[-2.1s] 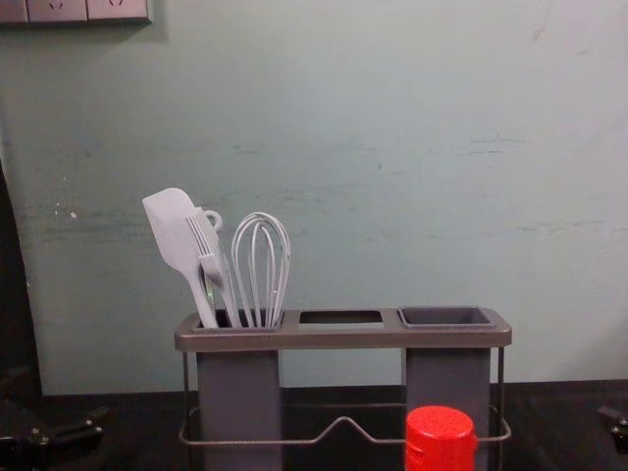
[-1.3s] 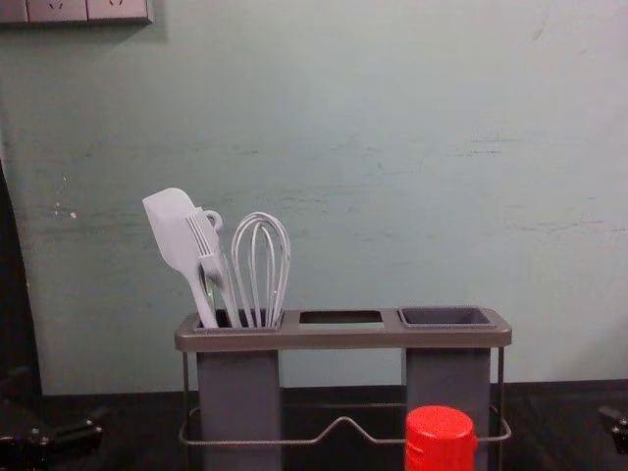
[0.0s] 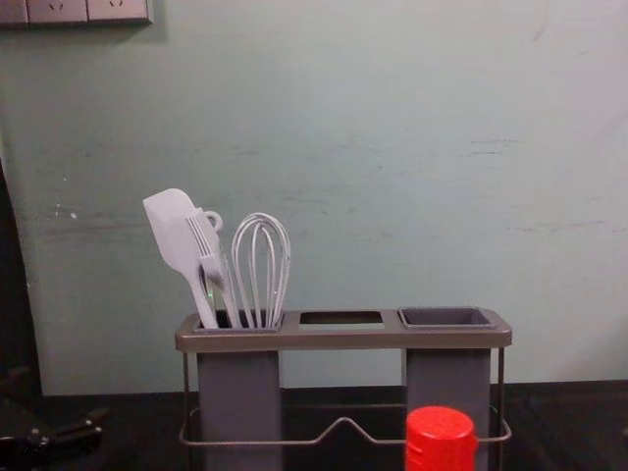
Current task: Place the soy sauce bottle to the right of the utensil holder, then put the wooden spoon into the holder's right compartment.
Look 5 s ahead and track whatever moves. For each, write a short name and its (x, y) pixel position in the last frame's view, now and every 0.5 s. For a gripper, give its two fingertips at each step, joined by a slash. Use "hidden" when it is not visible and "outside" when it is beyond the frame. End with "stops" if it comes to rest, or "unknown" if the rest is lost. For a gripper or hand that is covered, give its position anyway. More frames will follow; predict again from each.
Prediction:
soy sauce bottle with red cap: (440, 447) (440, 447) (440, 447) (440, 447) (443, 446) (458, 439) (473, 432) (539, 429) (606, 426) (601, 404) (580, 402)
right gripper: outside (610, 429)/(626, 397) (503, 465)/(582, 410) (397, 468)/(482, 410) (356, 449)/(441, 399) (387, 411)/(475, 379) (418, 374)/(510, 358) (509, 341)/(564, 330) (601, 308)/(617, 302) (583, 297)/(625, 294) (558, 302)/(610, 302)

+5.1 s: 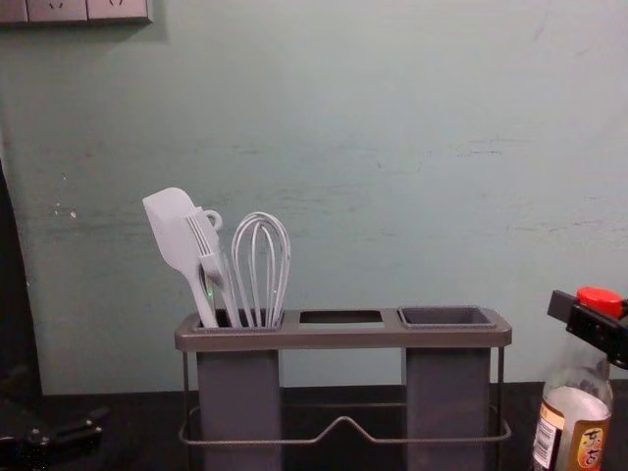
soy sauce bottle with red cap: (576, 403) (563, 408) (552, 412) (544, 411) stops
right gripper: (554, 304)/(606, 304) (542, 309)/(594, 310) (539, 302)/(595, 300) (544, 271)/(610, 262) (536, 315)/(612, 308) (516, 451)/(601, 461) (511, 452)/(595, 466) outside outside outside outside

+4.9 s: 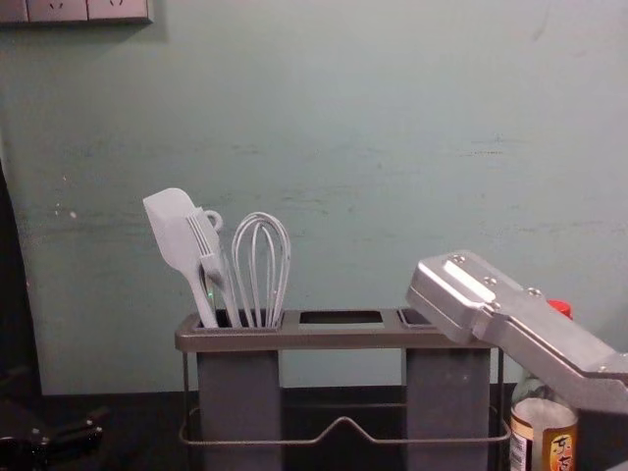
wooden spoon: hidden hidden hidden hidden (486, 449) (582, 282) (600, 184) (605, 171) (582, 193) (525, 204) (467, 144)
right gripper: outside outside outside outside (446, 469)/(525, 461) (512, 278)/(592, 249) (535, 173)/(618, 162) (541, 150)/(624, 143) (512, 144)/(594, 137) (451, 115)/(529, 108) (410, 58)/(483, 54)

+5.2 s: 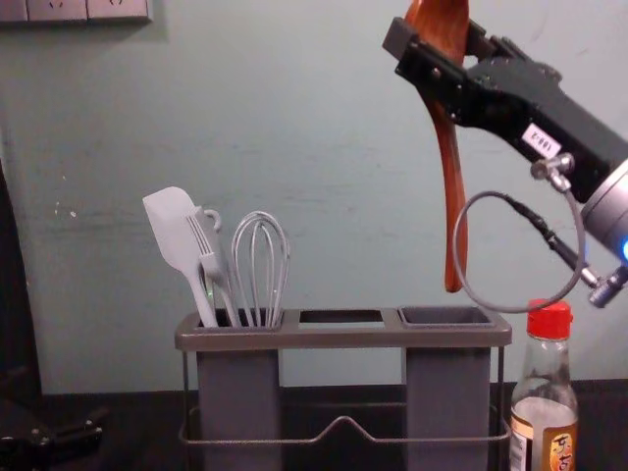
wooden spoon: (444, 120) (451, 225) (455, 297) (452, 336) (421, 332) stops
right gripper: (394, 35)/(464, 32) (410, 132)/(477, 130) (416, 208)/(479, 203) (419, 215)/(487, 206) (513, 62)/(586, 64) (596, 184)/(626, 186) (598, 276)/(626, 275) (599, 350)/(626, 346) stops

